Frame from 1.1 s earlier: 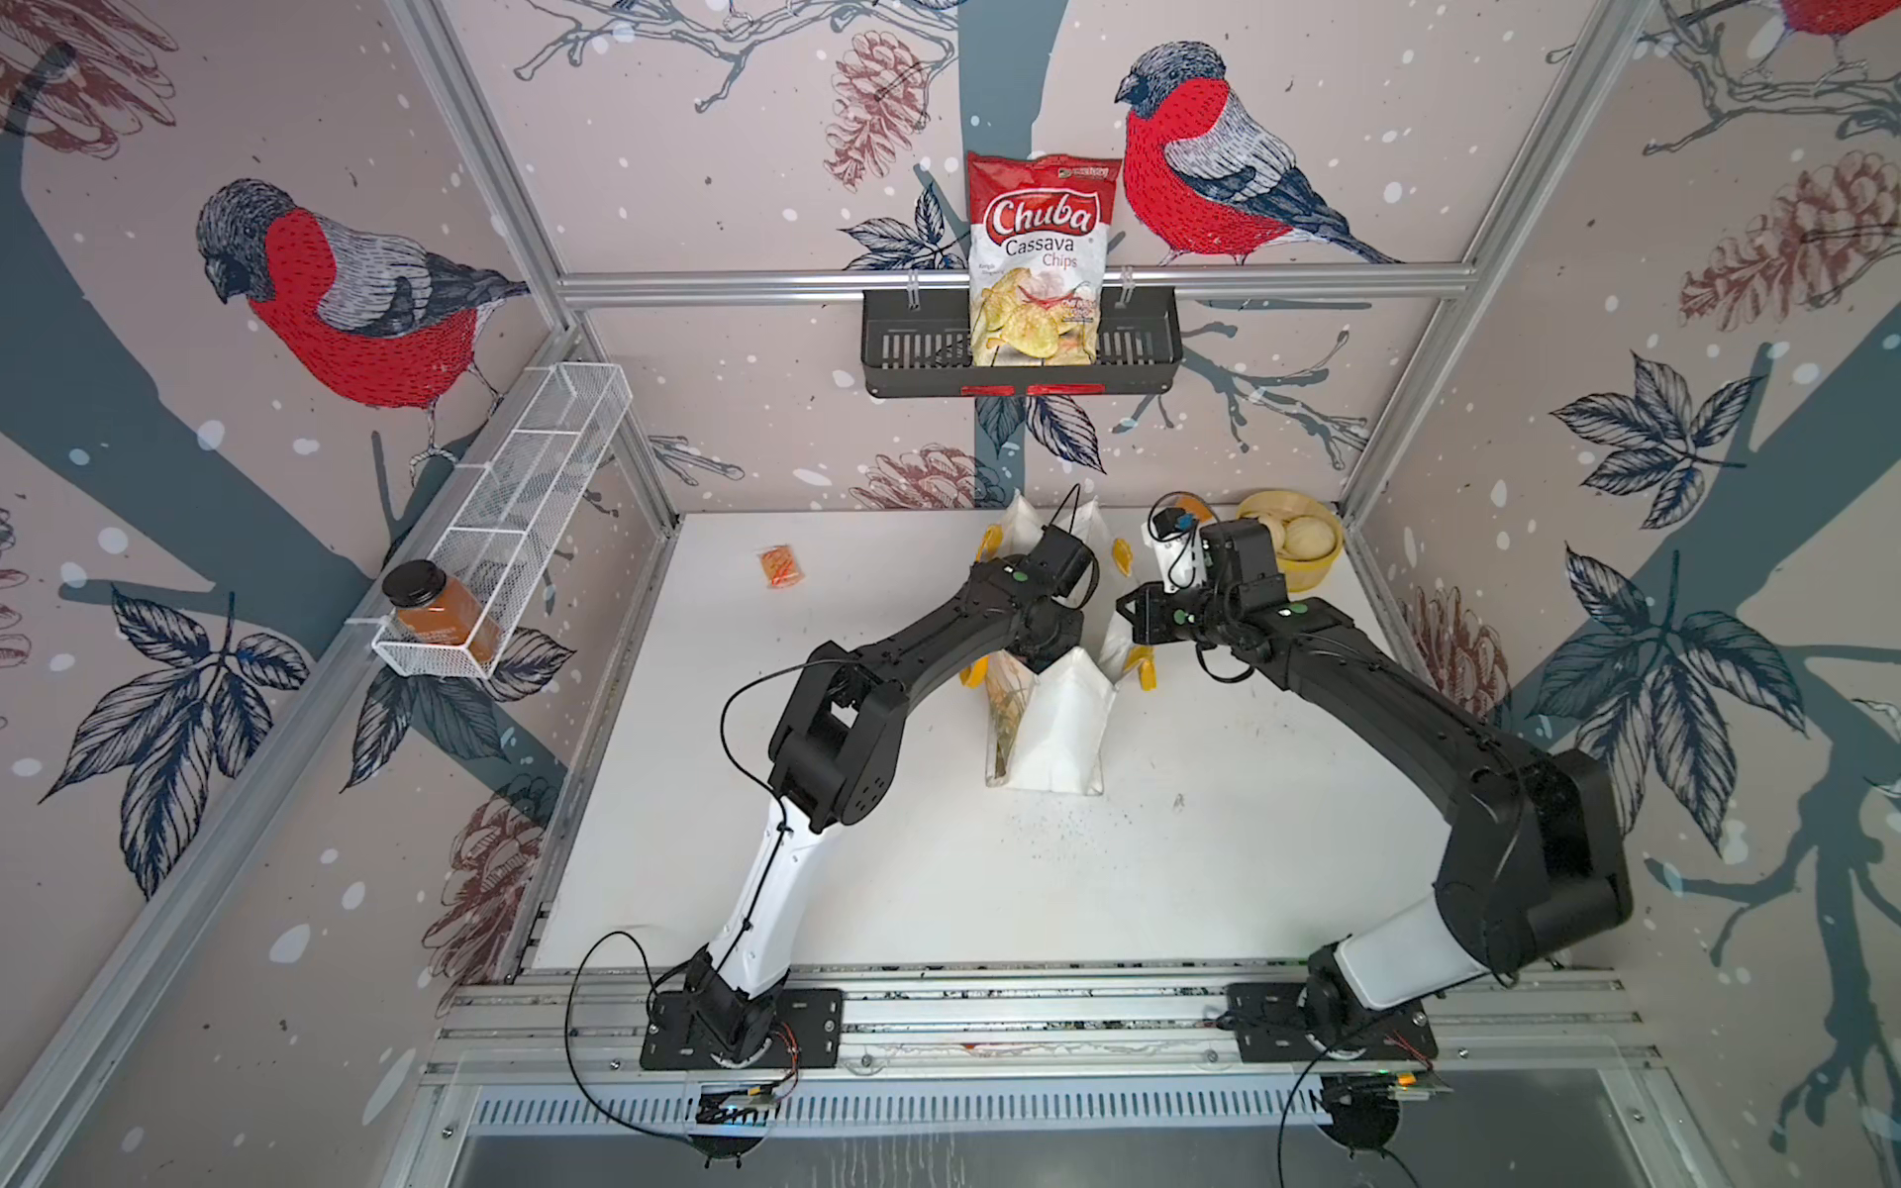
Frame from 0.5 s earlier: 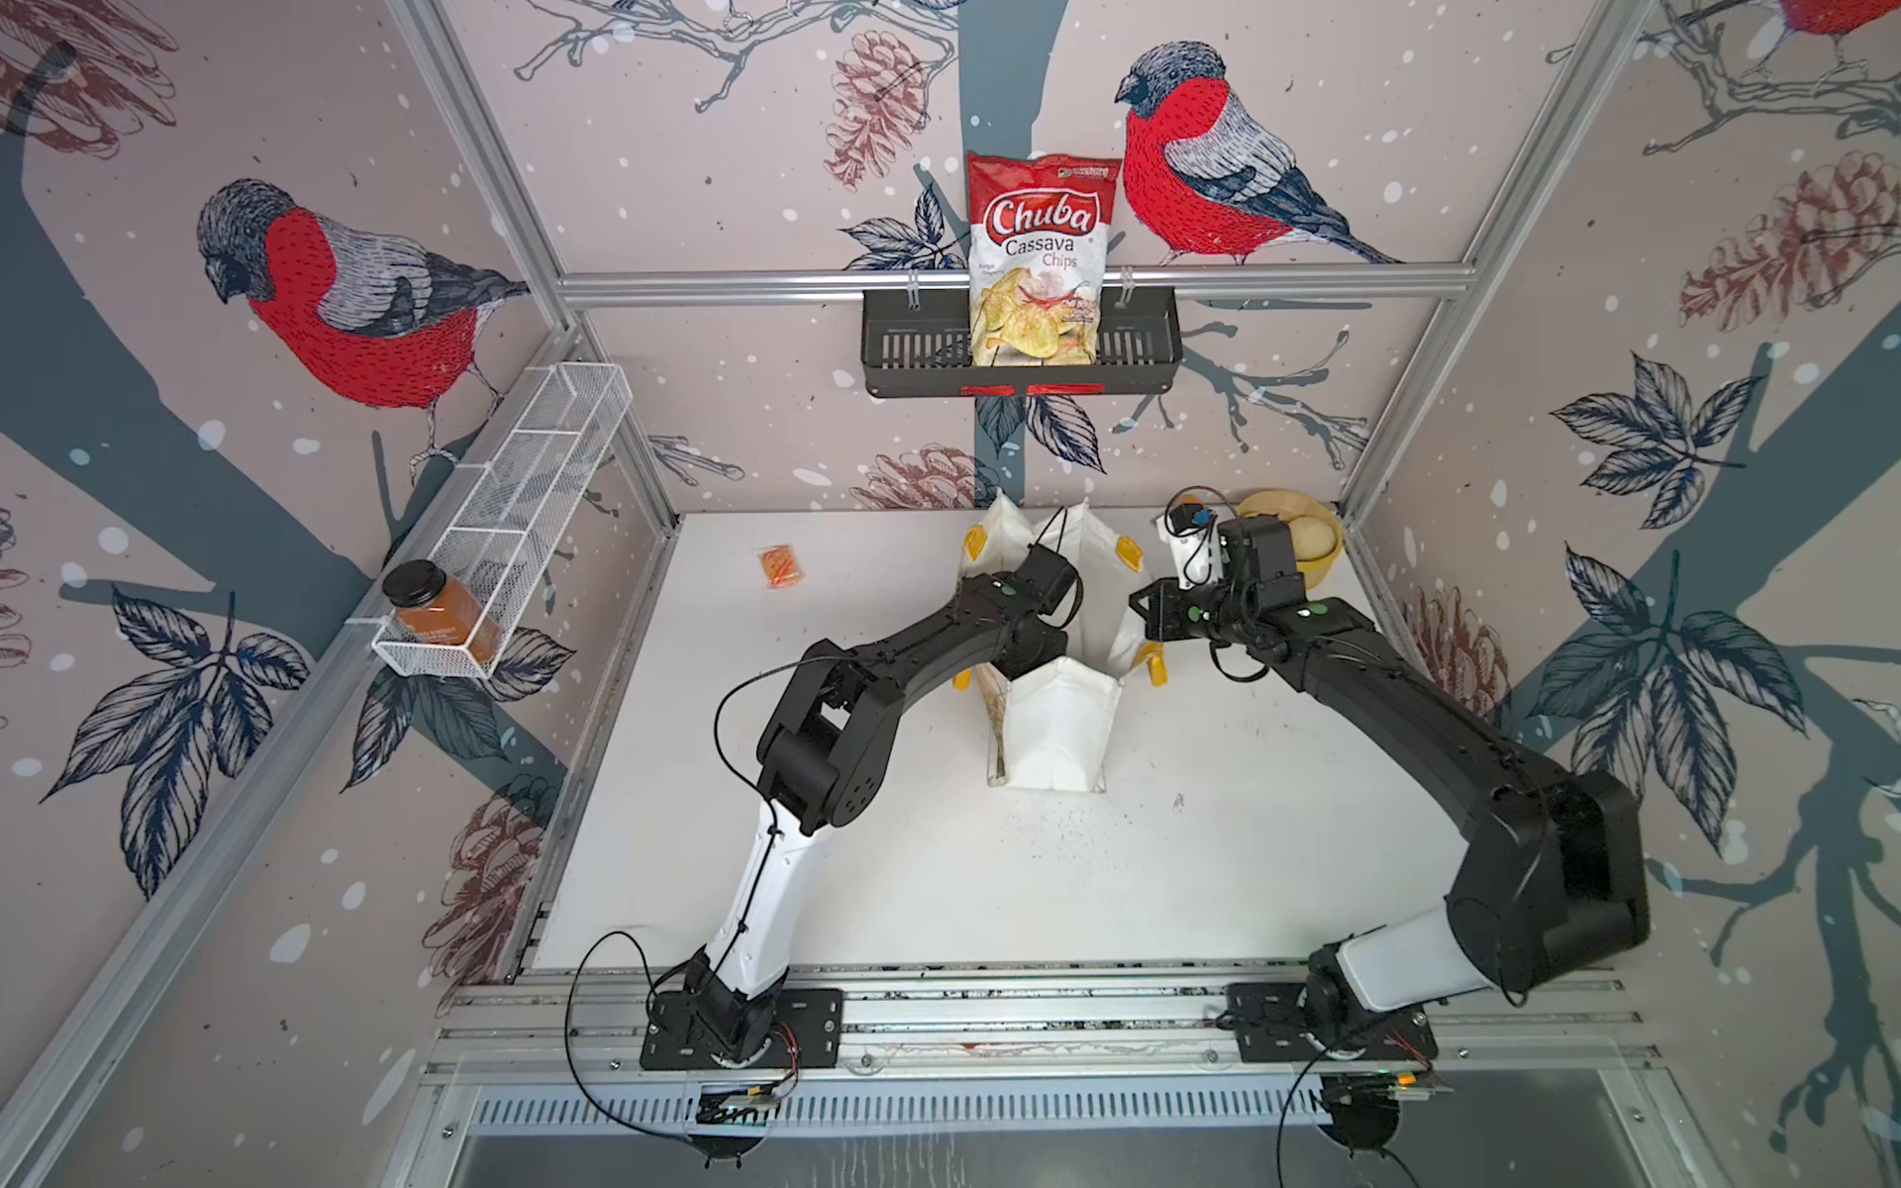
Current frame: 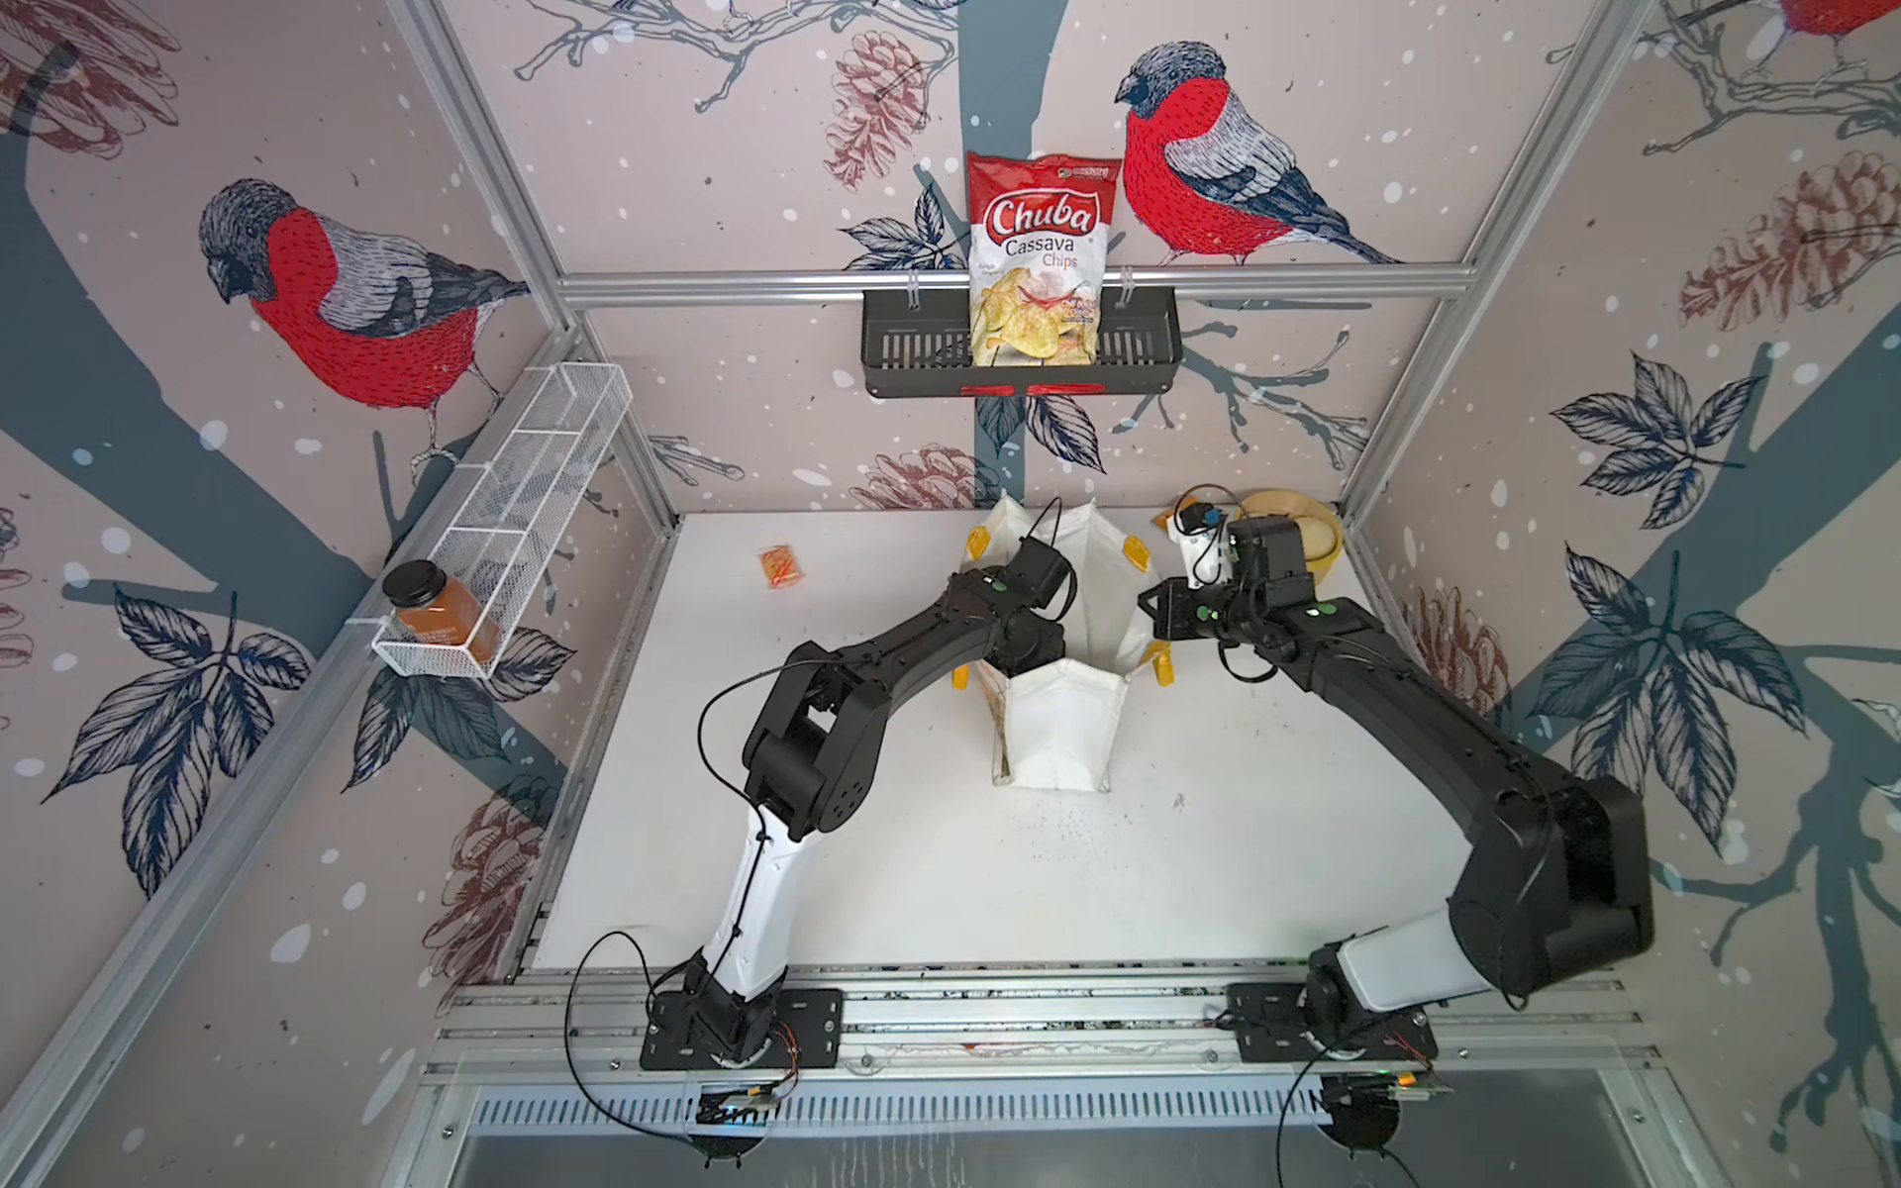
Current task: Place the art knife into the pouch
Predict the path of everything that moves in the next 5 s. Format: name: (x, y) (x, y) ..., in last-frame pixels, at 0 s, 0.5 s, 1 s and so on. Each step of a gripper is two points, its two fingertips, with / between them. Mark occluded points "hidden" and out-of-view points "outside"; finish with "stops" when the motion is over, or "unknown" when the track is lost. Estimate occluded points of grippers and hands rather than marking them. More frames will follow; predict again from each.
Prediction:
robot's left gripper: (1020, 657)/(1048, 662) (1036, 634)/(1073, 640) (1040, 586)/(1083, 592) (954, 539)/(1004, 538) (884, 601)/(928, 589) (923, 597)/(962, 584) (962, 590)/(1001, 580) (1008, 599)/(1045, 591) (1030, 597)/(1067, 590) (1027, 599)/(1064, 591) (1017, 609)/(1054, 600)
robot's right gripper: (1140, 600)/(1142, 600) (1132, 601)/(1134, 601) (1130, 602)/(1132, 602) (1126, 602)/(1131, 602) (1100, 595)/(1138, 592) (1090, 591)/(1138, 591) (1071, 592)/(1117, 591) (1058, 590)/(1102, 590) (1053, 590)/(1097, 590) (1050, 591)/(1092, 592) (1041, 583)/(1082, 582)

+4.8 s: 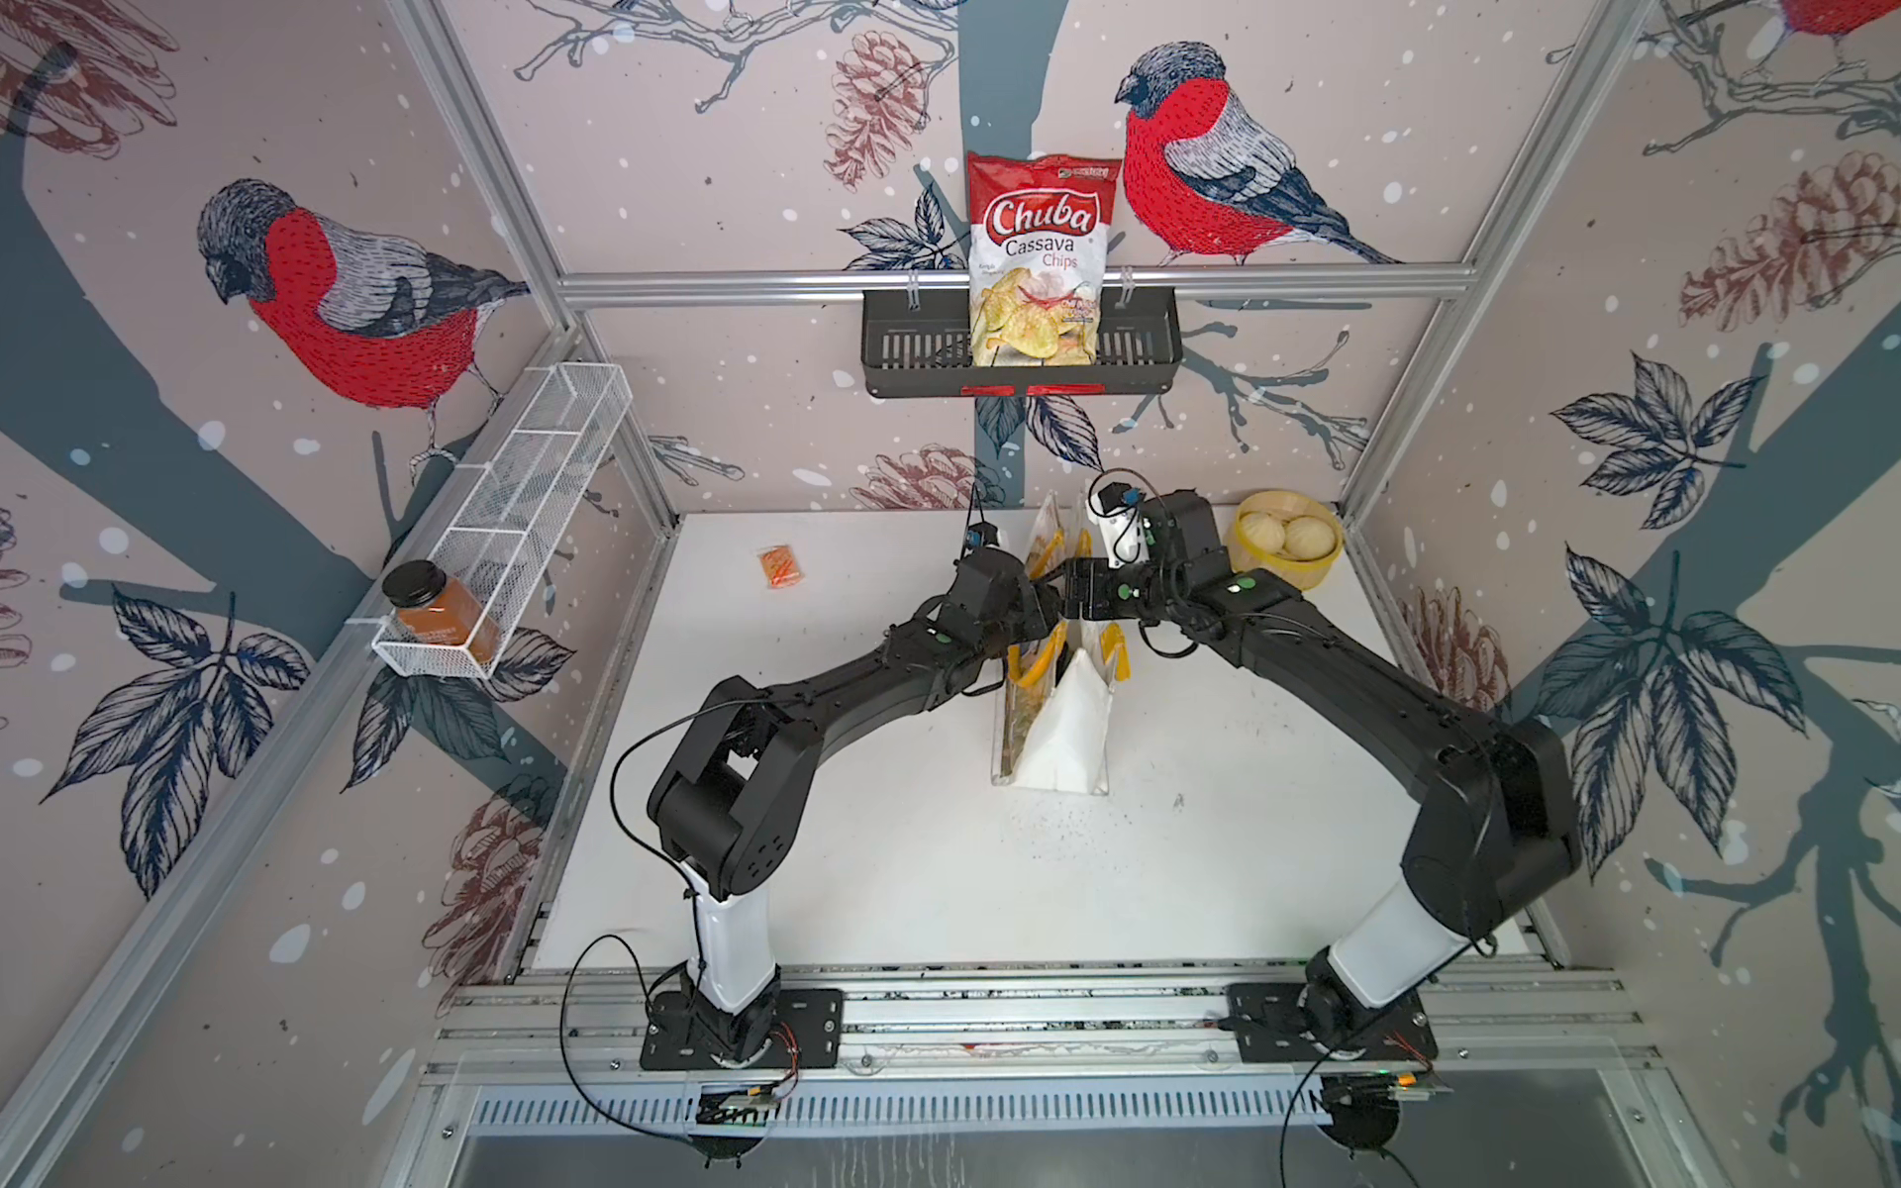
robot's left gripper: (1021, 603)/(1058, 595) (1014, 615)/(1051, 607) (1018, 613)/(1055, 604) (1019, 609)/(1056, 600) (942, 600)/(983, 589) (810, 619)/(864, 600) (755, 651)/(831, 629) (727, 701)/(799, 686) (719, 683)/(796, 670) (733, 708)/(808, 702) (733, 662)/(806, 658)
robot's right gripper: (1038, 585)/(1079, 585) (1052, 579)/(1088, 580) (1039, 577)/(1067, 578) (1049, 576)/(1055, 576) (1056, 576)/(1064, 576) (1050, 554)/(1116, 554) (1209, 577)/(1279, 596) (1263, 641)/(1331, 669) (1270, 693)/(1338, 715) (1274, 672)/(1345, 687) (1255, 652)/(1328, 663)

